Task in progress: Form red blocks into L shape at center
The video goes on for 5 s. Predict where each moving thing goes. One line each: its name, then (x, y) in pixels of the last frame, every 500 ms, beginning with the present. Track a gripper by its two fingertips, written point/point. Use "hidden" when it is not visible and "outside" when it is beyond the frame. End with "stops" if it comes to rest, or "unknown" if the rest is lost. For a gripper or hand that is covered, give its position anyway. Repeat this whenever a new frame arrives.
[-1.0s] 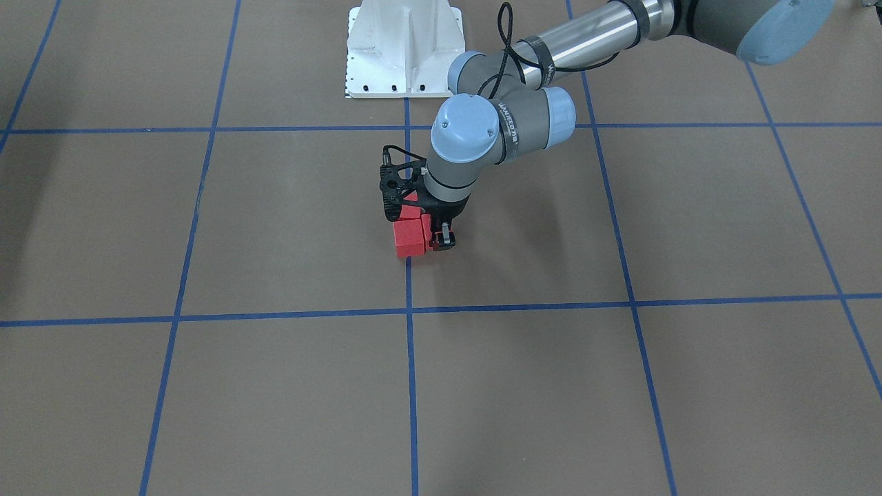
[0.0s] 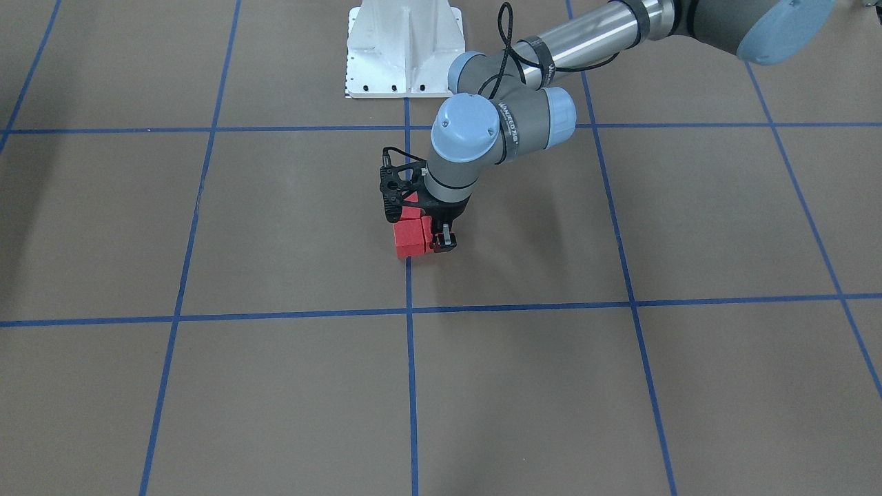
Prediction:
robot's left gripper: (433, 249)/(429, 224) (433, 250)/(429, 223) (434, 254)/(428, 216) (437, 258)/(429, 214) (541, 300)/(512, 256) (759, 308)/(706, 280) outside/(859, 249) outside outside outside outside

